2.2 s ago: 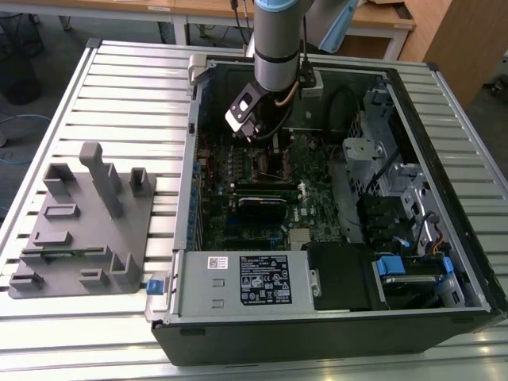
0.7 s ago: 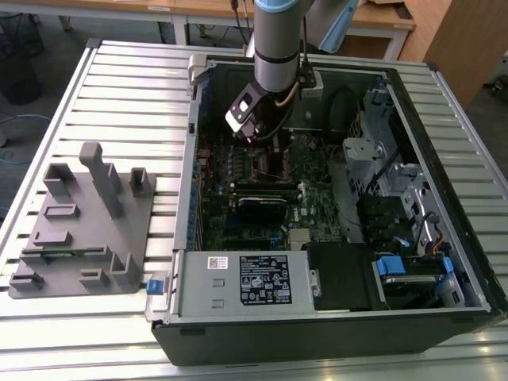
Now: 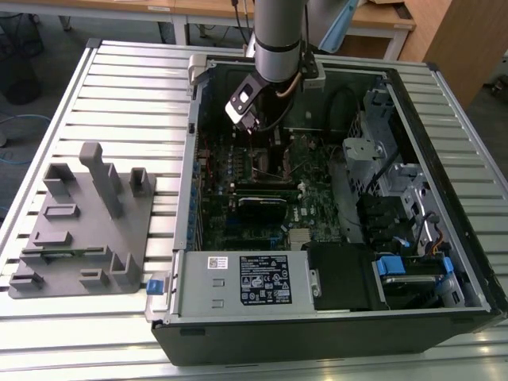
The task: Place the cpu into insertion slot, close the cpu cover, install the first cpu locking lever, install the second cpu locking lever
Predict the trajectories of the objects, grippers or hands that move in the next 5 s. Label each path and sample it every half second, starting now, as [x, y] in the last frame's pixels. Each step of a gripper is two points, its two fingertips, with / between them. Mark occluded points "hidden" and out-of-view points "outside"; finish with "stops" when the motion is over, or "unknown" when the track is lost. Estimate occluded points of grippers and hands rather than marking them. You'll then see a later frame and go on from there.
black robot gripper: [272, 173]/[272, 148] [272, 171]/[272, 145] [273, 171]/[273, 145] [273, 170]/[273, 144] [273, 169]/[273, 143] [273, 169]/[273, 143] [273, 169]/[273, 143] [273, 168]/[273, 144] [272, 165]/[273, 148] [272, 161]/[272, 151] [272, 159]/[272, 154]

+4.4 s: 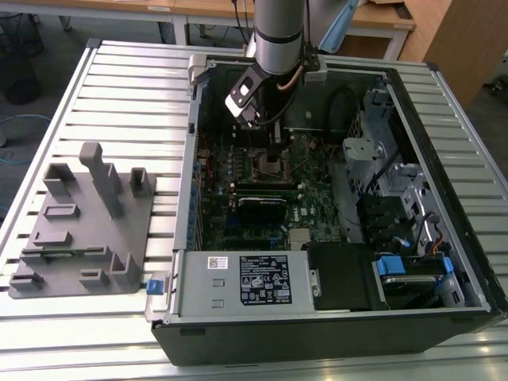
black robot gripper: [272, 162]/[272, 151] [272, 159]/[272, 153] [272, 157]/[272, 154] [272, 156]/[272, 153] [272, 154]/[272, 152] [272, 153]/[272, 150] [272, 151]/[272, 149] [273, 149]/[273, 147] stops

